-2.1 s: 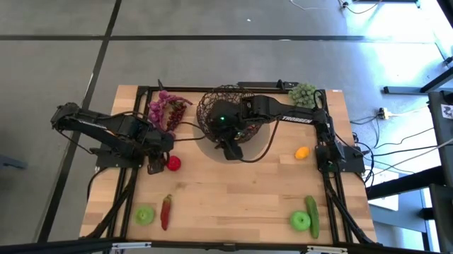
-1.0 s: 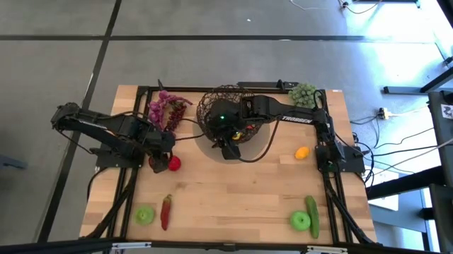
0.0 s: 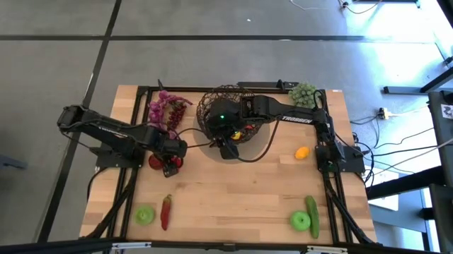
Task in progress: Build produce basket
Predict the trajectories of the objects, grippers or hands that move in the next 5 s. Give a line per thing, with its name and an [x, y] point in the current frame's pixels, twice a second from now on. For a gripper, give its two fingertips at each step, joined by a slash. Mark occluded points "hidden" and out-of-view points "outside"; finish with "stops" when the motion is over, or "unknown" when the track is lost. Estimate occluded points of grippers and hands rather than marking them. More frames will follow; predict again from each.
bright red apple: [175, 162] [176, 160] [176, 161] [176, 162] [176, 162] [176, 162] [177, 162] [179, 161] [180, 159] [182, 155] [185, 145]
robot's left gripper: [171, 157]/[175, 167] [172, 154]/[177, 167] [173, 155]/[178, 170] [173, 158]/[178, 172] [173, 157]/[179, 171] [173, 157]/[179, 171] [175, 158]/[180, 169] [174, 160]/[180, 169] [180, 159]/[185, 169] [181, 154]/[186, 164] [183, 147]/[190, 156]
robot's right gripper: [210, 147]/[208, 139] [210, 147]/[208, 139] [210, 147]/[208, 139] [210, 147]/[208, 139] [210, 147]/[208, 139] [210, 147]/[208, 139] [210, 147]/[208, 139] [210, 147]/[208, 139] [208, 146]/[206, 138] [210, 143]/[209, 135] [229, 117]/[231, 109]

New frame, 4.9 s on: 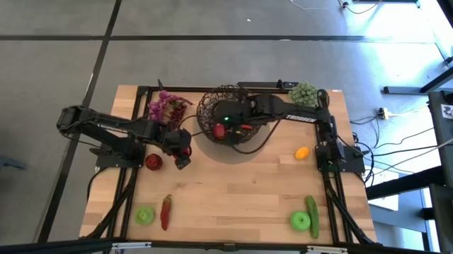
bright red apple: [184, 150] [190, 122] [208, 107] [211, 109] [214, 111] [216, 113] [216, 114] [215, 114] stops
robot's left gripper: [182, 149]/[188, 159] [194, 121]/[201, 130] [211, 106]/[218, 115] [215, 111]/[222, 119] [214, 112]/[222, 120] [215, 113]/[222, 121] [214, 112]/[222, 121] [214, 111]/[222, 120] [216, 111]/[222, 122] [215, 112]/[221, 122] [211, 114]/[216, 124]
robot's right gripper: [225, 121]/[227, 113] [236, 114]/[239, 106] [238, 108]/[241, 100] [238, 108]/[241, 100] [237, 110]/[240, 102] [237, 110]/[240, 103] [235, 118]/[236, 109] [234, 118]/[236, 109] [234, 118]/[236, 109] [233, 124]/[234, 116] [230, 125]/[230, 117]

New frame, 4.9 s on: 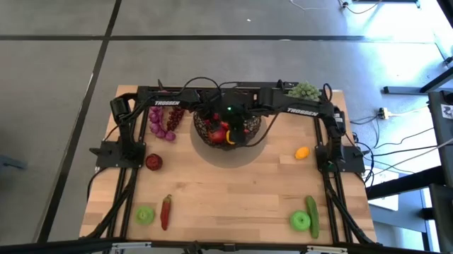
robot's right gripper: [228, 126]/[229, 119] [231, 116]/[233, 109] [230, 115]/[232, 109] [227, 114]/[229, 109] [215, 120]/[216, 114] [216, 124]/[217, 118] [217, 126]/[218, 120] [213, 126]/[214, 120] [214, 127]/[215, 121] [212, 124]/[213, 118] [211, 125]/[212, 119]

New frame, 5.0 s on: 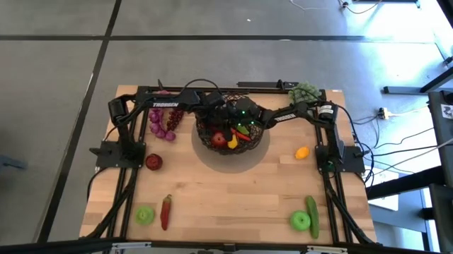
robot's left gripper: [215, 120]/[214, 132] [215, 121]/[214, 133] [213, 119]/[211, 131] [211, 119]/[209, 132] [210, 119]/[209, 132] [210, 119]/[209, 131] [207, 119]/[207, 133] [204, 114]/[205, 129] [205, 110]/[205, 126] [202, 114]/[203, 132] [195, 113]/[198, 131]

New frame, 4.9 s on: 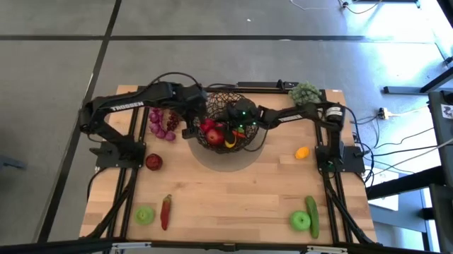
robot's left gripper: [196, 113]/[198, 131] [190, 119]/[193, 137] [173, 132]/[176, 150] [160, 146]/[167, 163] [151, 153]/[161, 170] [151, 157]/[161, 173] [151, 155]/[163, 168] [151, 156]/[164, 168] [154, 158]/[166, 170] stops
robot's right gripper: [212, 128]/[213, 122] [228, 131]/[228, 124] [247, 140]/[248, 133] [257, 154]/[257, 146] stops

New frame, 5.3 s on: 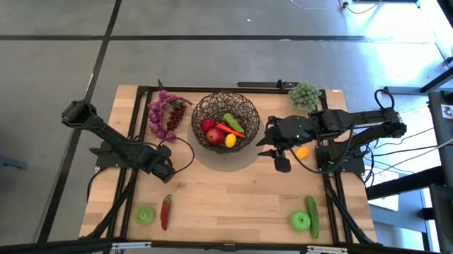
robot's left gripper: [156, 159]/[168, 171] [157, 159]/[169, 171] [154, 164]/[164, 174] [155, 166]/[165, 175] [164, 165]/[174, 175] [184, 139]/[195, 147] [206, 106]/[217, 112] [209, 108]/[220, 114] [216, 110]/[226, 116] stops
robot's right gripper: [258, 155]/[257, 147] [258, 155]/[257, 147] [258, 155]/[257, 147] [258, 155]/[257, 147] [257, 150]/[257, 141] [261, 138]/[262, 129] [261, 125]/[265, 118] stops

